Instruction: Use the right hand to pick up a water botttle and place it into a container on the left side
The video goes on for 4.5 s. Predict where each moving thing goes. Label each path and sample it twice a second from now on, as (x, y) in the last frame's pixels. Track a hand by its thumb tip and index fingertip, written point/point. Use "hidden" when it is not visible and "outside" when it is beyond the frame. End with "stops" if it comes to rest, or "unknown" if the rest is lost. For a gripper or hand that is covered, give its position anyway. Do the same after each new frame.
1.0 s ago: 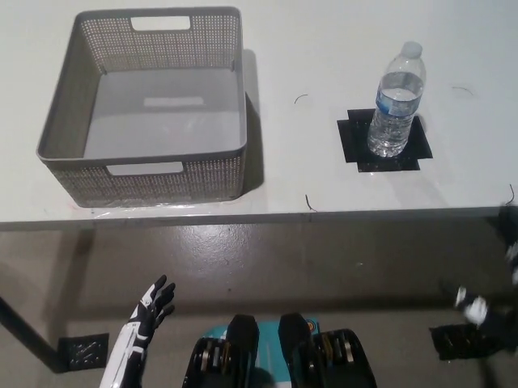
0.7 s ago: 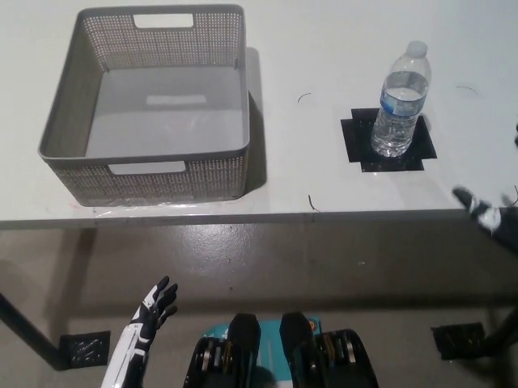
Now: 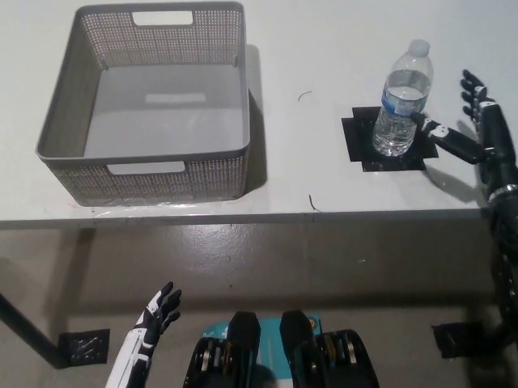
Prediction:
clear water bottle with blue label: (401, 103) (401, 103) (404, 86) (373, 45) (273, 10) (195, 59) (212, 69) (186, 80) (185, 75) (185, 75)
left robot hand: (178, 301)/(171, 283) (180, 303)/(173, 286) (188, 306)/(182, 289) (188, 312)/(182, 294) (191, 316)/(186, 298) (194, 317)/(190, 299) (201, 316)/(199, 297) (210, 318)/(208, 299) (212, 322)/(210, 304) (212, 326)/(210, 308)
right robot hand: (414, 116)/(465, 71) (384, 119)/(431, 77) (386, 69)/(400, 47) (366, 21)/(385, 5) (279, 6)/(302, 1) (174, 37)/(191, 6) (181, 51)/(216, 1) (191, 41)/(257, 0) (273, 64)/(358, 23) (393, 196)/(465, 116)

